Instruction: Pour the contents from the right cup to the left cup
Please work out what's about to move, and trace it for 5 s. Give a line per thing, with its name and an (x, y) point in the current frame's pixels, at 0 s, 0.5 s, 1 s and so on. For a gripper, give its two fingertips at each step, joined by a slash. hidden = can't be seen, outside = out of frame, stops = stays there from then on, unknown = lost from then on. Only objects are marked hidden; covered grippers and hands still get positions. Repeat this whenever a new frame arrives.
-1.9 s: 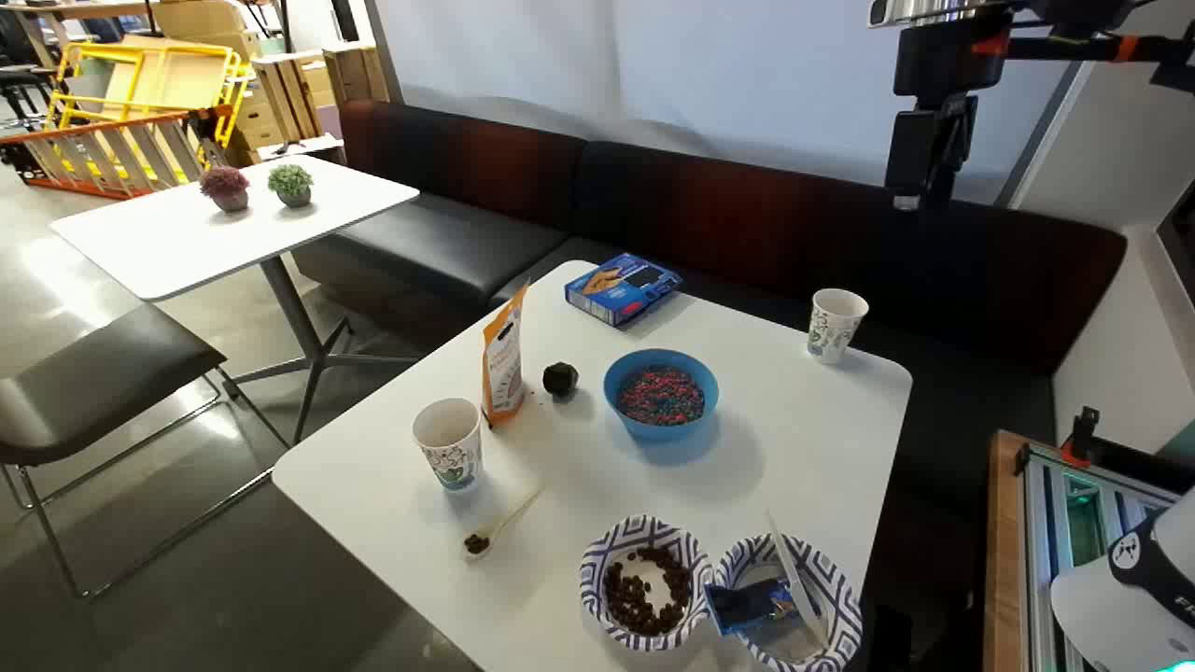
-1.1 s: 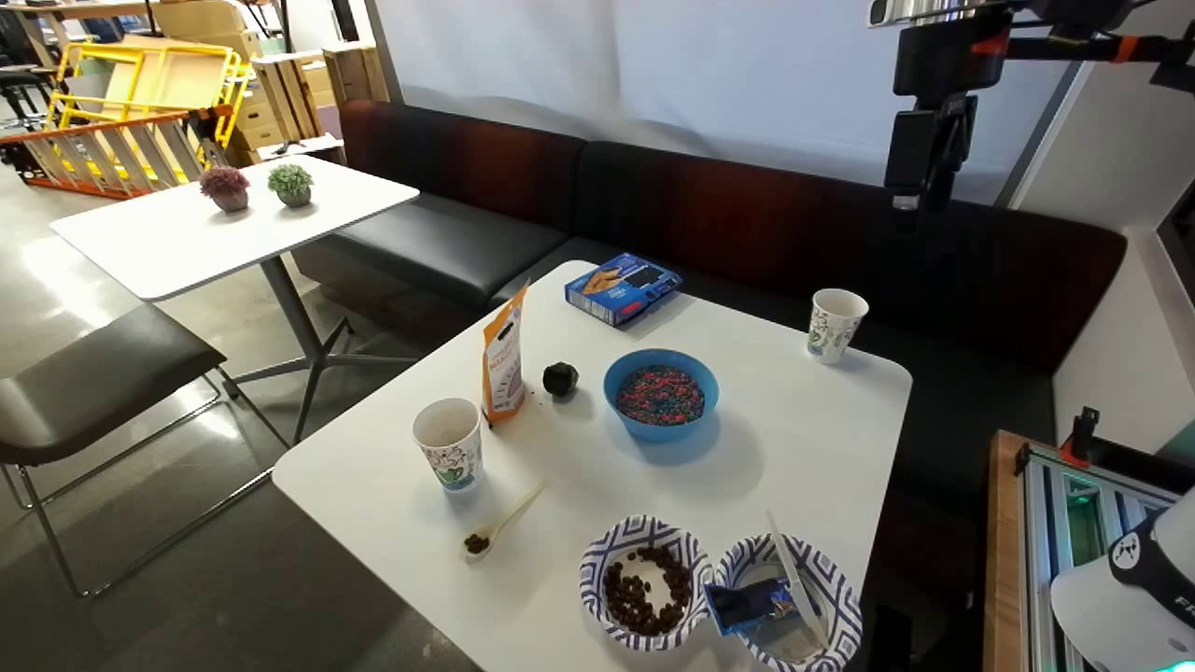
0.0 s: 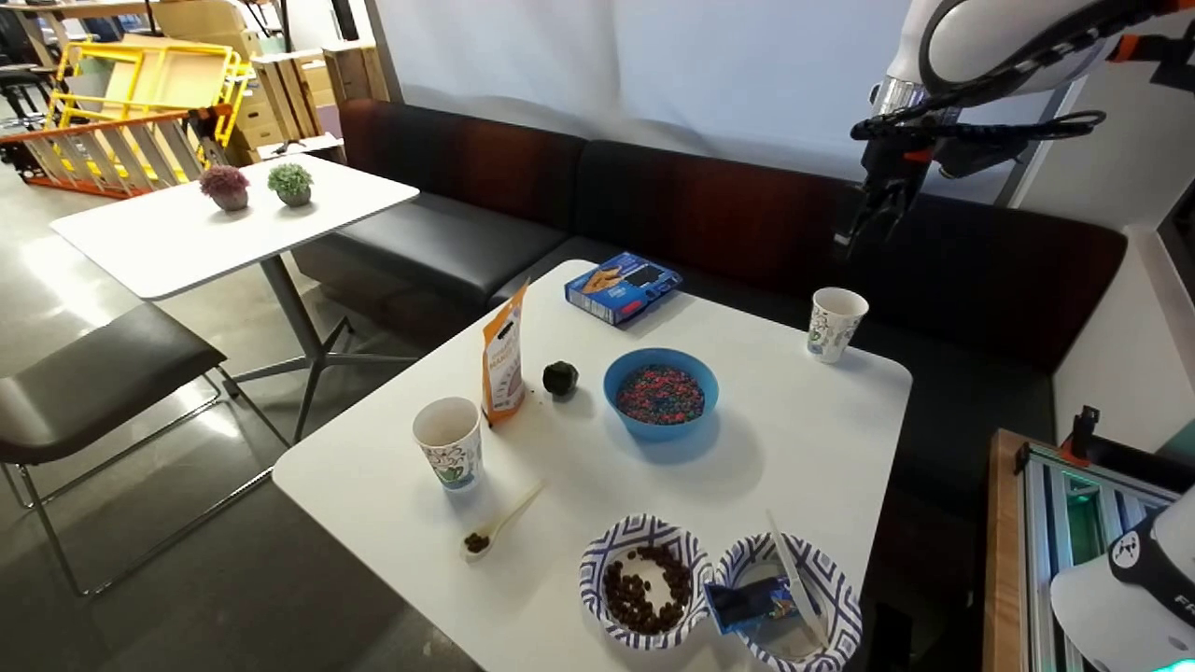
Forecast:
white patterned paper cup: (835, 325) (835, 325) (835, 325) (835, 322) (837, 312) (834, 305) (824, 302) (803, 309) (746, 327) (689, 346) (635, 373)
gripper: (877, 243)/(841, 259) (861, 282)/(824, 300) (847, 309)/(815, 325) (832, 323)/(821, 328) (826, 317)/(824, 318) (825, 301)/(824, 302) (809, 304)/(808, 305) (812, 303)/(811, 304) (769, 312)/(768, 313) (694, 356)/(694, 358) (623, 394)/(623, 396)

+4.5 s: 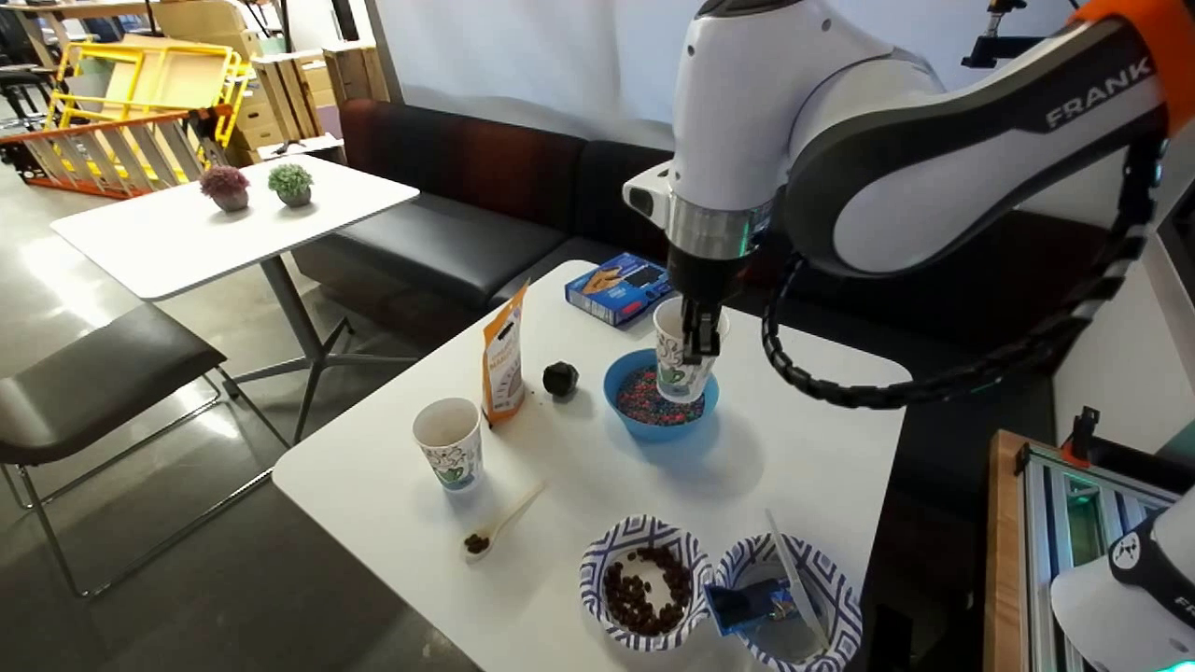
white patterned paper cup: (685, 347) (631, 375) (577, 403) (533, 426) (511, 430) (444, 439) (397, 434) (388, 422) (379, 411) (373, 403) (374, 402)
gripper: (690, 358)/(690, 360) (618, 398)/(618, 400) (556, 428)/(556, 430) (540, 424)/(540, 425) (521, 427)/(521, 429) (447, 432)/(446, 434) (399, 422)/(398, 423) (383, 403)/(382, 403) (388, 387)/(387, 386) stops

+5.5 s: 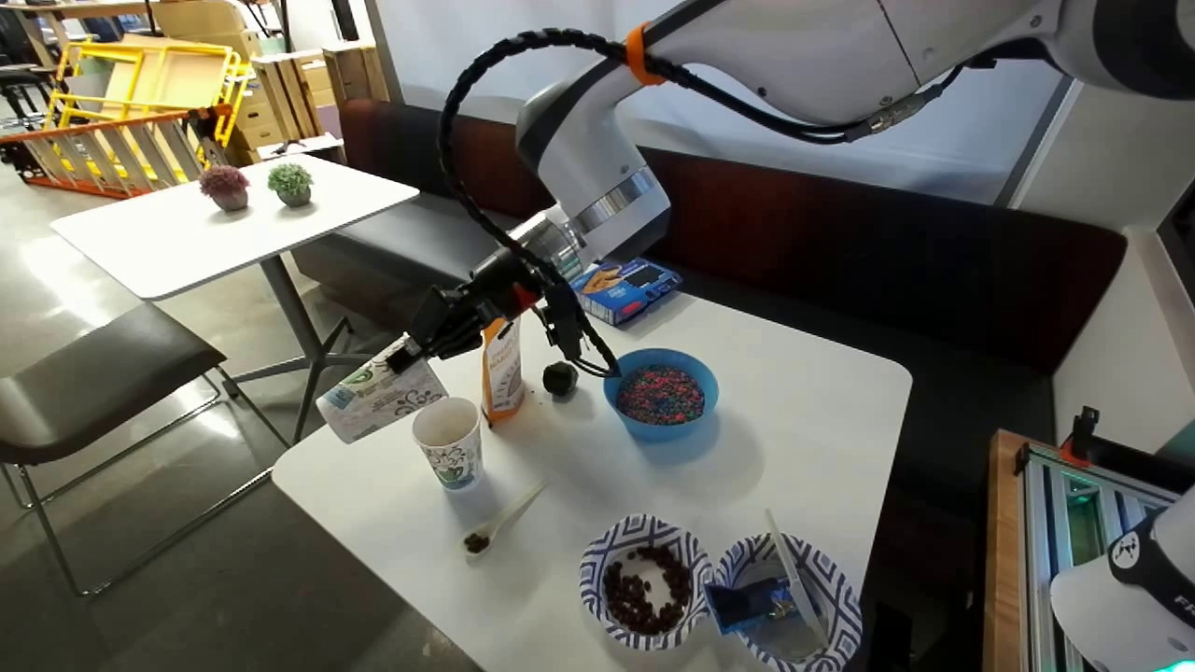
white patterned paper cup: (381, 392) (376, 390) (367, 383) (358, 369) (355, 365) (349, 358) (347, 348) (343, 343) (332, 334) (314, 325) (342, 317)
gripper: (396, 374)/(395, 373) (394, 371)/(393, 370) (386, 360)/(385, 359) (381, 346)/(381, 345) (381, 348)/(380, 346) (374, 339)/(373, 338) (372, 333)/(372, 331) (370, 327)/(370, 325) (369, 317)/(369, 315) (323, 303)/(322, 301) (355, 294)/(354, 293)

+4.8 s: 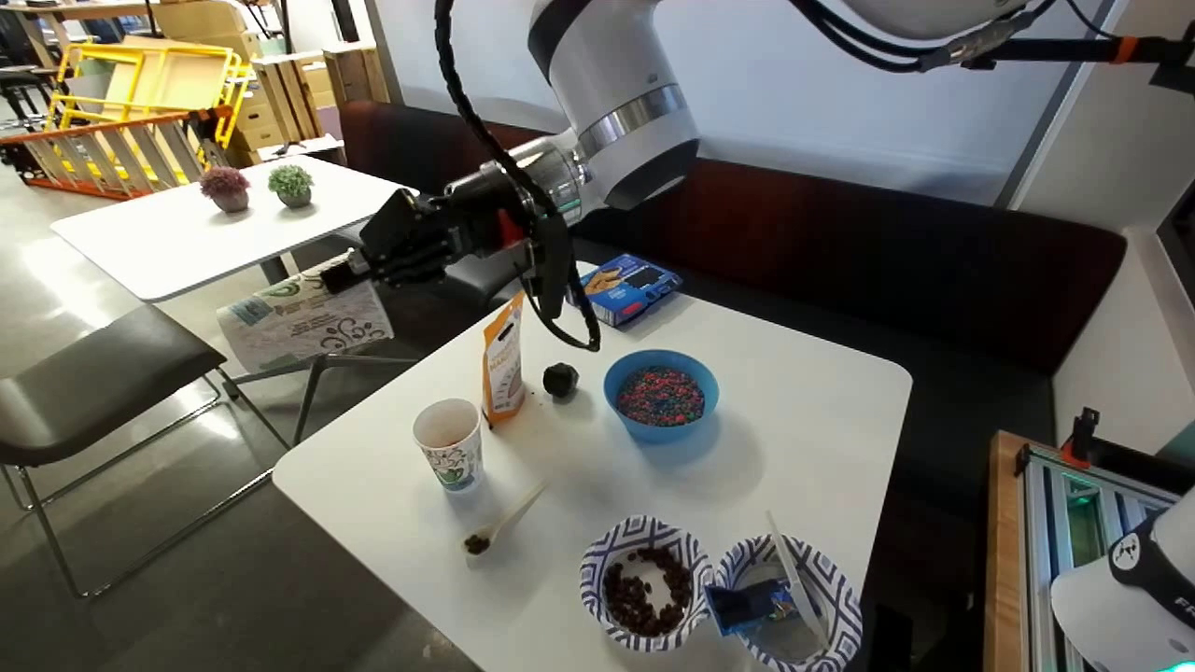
white patterned paper cup: (308, 317) (395, 316) (500, 324) (567, 330) (581, 332) (631, 370) (653, 402) (680, 426) (685, 455) (689, 478) (687, 480)
gripper: (330, 292)/(329, 290) (404, 297)/(403, 297) (501, 312)/(500, 313) (562, 328)/(561, 329) (570, 331)/(569, 332) (624, 375)/(624, 377) (654, 410)/(653, 412) (676, 439)/(676, 441) (676, 480)/(675, 482) (684, 497)/(684, 500) (682, 461)/(679, 502)

